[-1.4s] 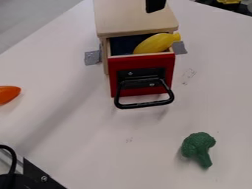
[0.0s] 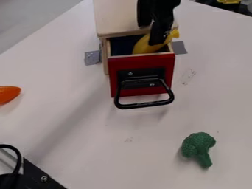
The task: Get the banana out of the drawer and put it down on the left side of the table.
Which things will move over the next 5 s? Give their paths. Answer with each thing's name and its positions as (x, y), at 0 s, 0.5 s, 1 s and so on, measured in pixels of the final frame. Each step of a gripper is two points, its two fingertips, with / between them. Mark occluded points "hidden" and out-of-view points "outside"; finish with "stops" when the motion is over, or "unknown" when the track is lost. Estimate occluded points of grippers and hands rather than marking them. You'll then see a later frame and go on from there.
yellow toy banana: (155, 43) (155, 50) (155, 54) (155, 53) (158, 50) (161, 48) (159, 50) (157, 49) (153, 47) (118, 29) (83, 12)
red-fronted wooden drawer with black handle: (141, 69) (142, 72) (142, 74) (142, 75) (145, 75) (148, 75) (148, 77) stops
black robot gripper: (156, 43)/(144, 27) (155, 63)/(147, 42) (154, 69)/(147, 46) (161, 56)/(153, 38) (169, 47)/(160, 31) (176, 42)/(167, 27) (164, 56)/(154, 40) (157, 62)/(146, 47) (152, 59)/(141, 45) (120, 39)/(107, 27) (87, 19)/(74, 9)

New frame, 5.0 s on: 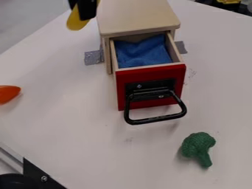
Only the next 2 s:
yellow toy banana: (83, 12) (57, 32) (38, 48) (52, 50) (80, 47)
black robot gripper: (87, 19)/(74, 9) (65, 38)/(49, 32) (49, 52)/(32, 50) (46, 46)/(27, 42) (46, 32)/(24, 25)

